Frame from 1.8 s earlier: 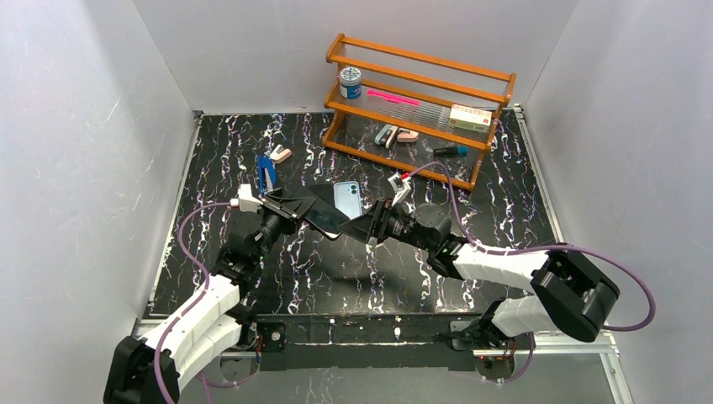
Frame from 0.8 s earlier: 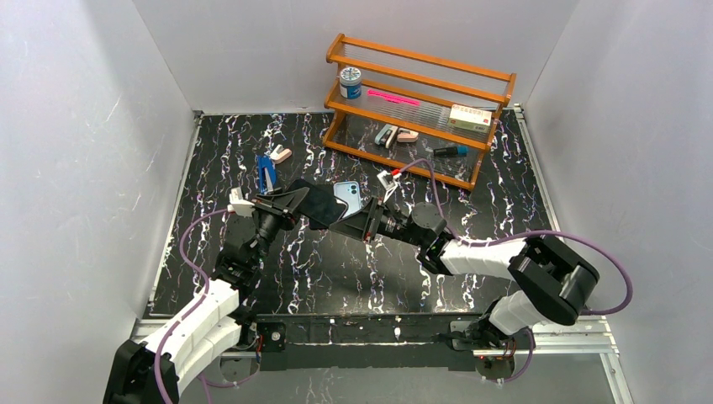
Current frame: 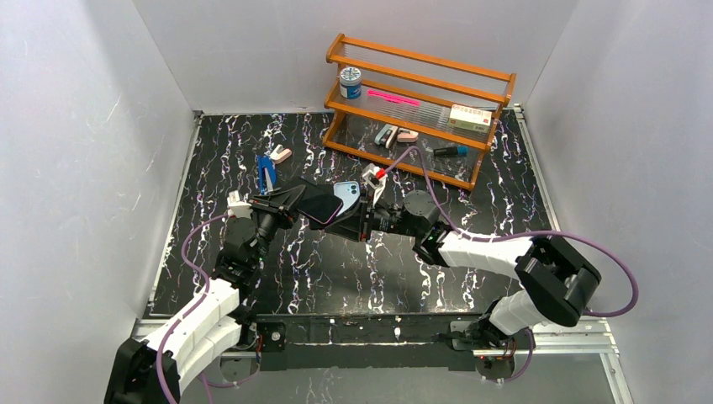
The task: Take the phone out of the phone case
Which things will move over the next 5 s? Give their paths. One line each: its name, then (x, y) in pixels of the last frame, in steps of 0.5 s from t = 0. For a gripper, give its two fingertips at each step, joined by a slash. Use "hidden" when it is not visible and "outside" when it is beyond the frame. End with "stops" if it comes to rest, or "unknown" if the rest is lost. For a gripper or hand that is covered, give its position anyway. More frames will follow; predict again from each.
dark phone with purple edge: (313, 201) (325, 204) (331, 208) stops
black phone case: (313, 201) (325, 204) (331, 208) stops
left gripper: (305, 186)/(301, 204) (319, 189)/(311, 204) (329, 192)/(319, 204) (335, 194)/(326, 204) stops
right gripper: (325, 228)/(334, 223) (345, 220)/(340, 233) (354, 219)/(345, 240) (352, 224)/(349, 246) (351, 230)/(350, 247) (350, 237)/(349, 246) (349, 240)/(348, 246) (349, 237)/(349, 243) (350, 222)/(352, 230) (351, 228)/(352, 237) (352, 234)/(352, 244)

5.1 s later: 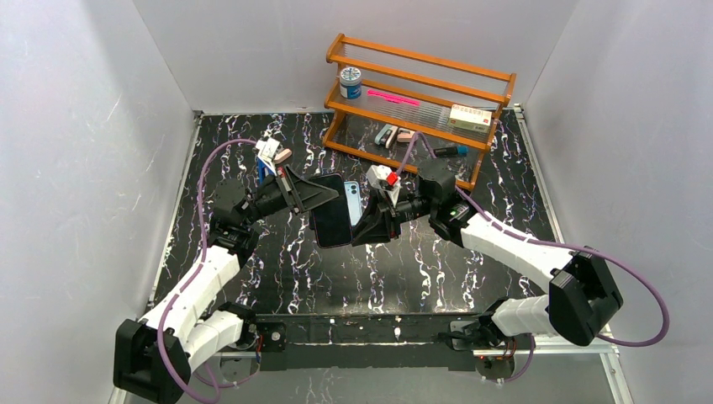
dark phone with purple edge: (331, 211) (331, 210) (332, 209) (335, 208) (337, 207) (337, 206) (339, 205) (348, 209) (359, 214) stops
black phone case: (331, 211) (331, 210) (332, 209) (335, 208) (337, 207) (337, 206) (339, 205) (348, 209) (360, 214) stops
left gripper: (339, 194)/(330, 203) (340, 193)/(331, 203) (342, 192)/(332, 202) (346, 191)/(335, 201) (347, 189)/(336, 201) (345, 187)/(336, 200) (347, 196)/(337, 206) (354, 202)/(345, 212) (363, 210)/(355, 218) (365, 213)/(356, 216) (362, 212)/(350, 213)
right gripper: (352, 234)/(352, 244) (352, 235)/(352, 244) (351, 235)/(351, 244) (353, 231)/(353, 241) (354, 224)/(356, 236) (354, 217)/(356, 230) (356, 214)/(359, 228) (363, 217)/(364, 228) (370, 217)/(370, 229) stops

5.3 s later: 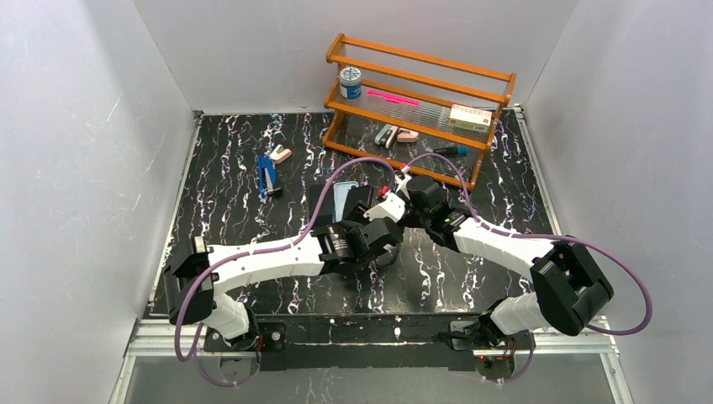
dark phone with purple edge: (355, 213) (356, 213) (357, 214) (359, 217) (344, 231) (328, 245) (322, 251) stops
black phone case: (361, 213) (362, 213) (365, 212) (373, 201) (376, 204) (378, 208) (378, 210) (378, 212) (377, 214) (377, 219) (373, 234)
left gripper: (363, 215)/(350, 217) (362, 220)/(349, 220) (362, 225)/(348, 225) (359, 234)/(346, 232) (351, 242)/(337, 241) (342, 250)/(328, 249) (343, 249)/(328, 254) (346, 246)/(331, 256) (344, 243)/(329, 252) (337, 235)/(316, 239) (337, 232)/(317, 235)
right gripper: (374, 214)/(374, 227) (374, 213)/(374, 225) (375, 209)/(375, 222) (385, 201)/(387, 213) (383, 212)/(387, 221) (381, 222)/(388, 228) (380, 226)/(387, 231) (380, 228)/(387, 233) (380, 229)/(387, 235) (380, 233)/(386, 238) (378, 248)/(385, 251)

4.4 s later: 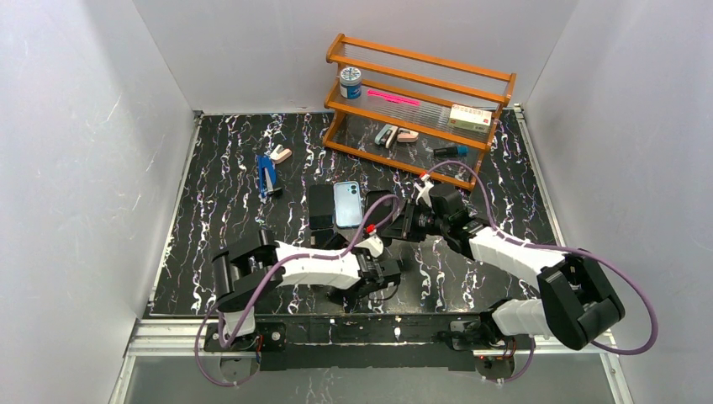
black phone case: (378, 217) (373, 232) (368, 247) (361, 256) (353, 256) stops
left gripper: (338, 235)/(316, 240) (337, 232)/(317, 236) (332, 228)/(315, 232) (323, 229)/(317, 247) (326, 226)/(320, 247) (328, 225)/(321, 245) (332, 223)/(323, 239) (336, 221)/(325, 234) (306, 196)/(314, 227) (231, 194)/(257, 223) (211, 206)/(239, 232)
right gripper: (380, 231)/(387, 237) (378, 246)/(385, 249) (376, 258)/(384, 262) (367, 264)/(376, 269) (359, 264)/(368, 268) (358, 263)/(369, 267) (364, 256)/(378, 264) (369, 250)/(387, 261) (402, 234)/(422, 243) (450, 224)/(472, 235) (464, 226)/(484, 237)

